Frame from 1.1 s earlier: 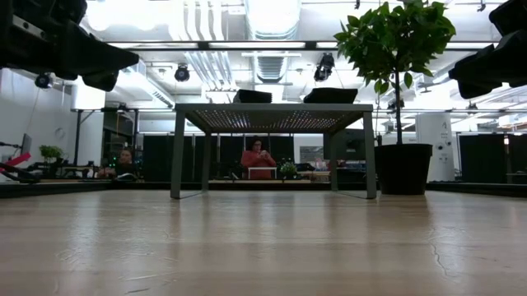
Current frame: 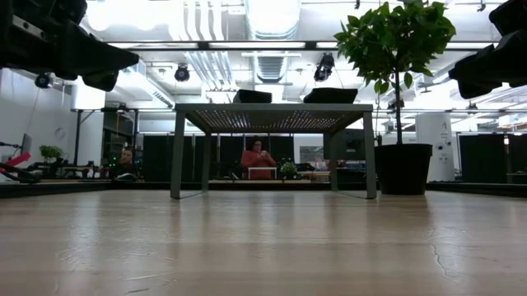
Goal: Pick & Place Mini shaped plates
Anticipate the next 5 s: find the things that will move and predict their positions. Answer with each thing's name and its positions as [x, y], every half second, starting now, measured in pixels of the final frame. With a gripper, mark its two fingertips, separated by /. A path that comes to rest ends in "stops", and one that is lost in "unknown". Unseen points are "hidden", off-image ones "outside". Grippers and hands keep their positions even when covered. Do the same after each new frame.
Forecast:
robot's right gripper: [450, 76]/[449, 76] [450, 84]/[450, 84] [453, 31]/[453, 31] [483, 4]/[483, 4] [433, 42]/[433, 42] [440, 46]/[439, 46] [440, 56]/[440, 56] stops

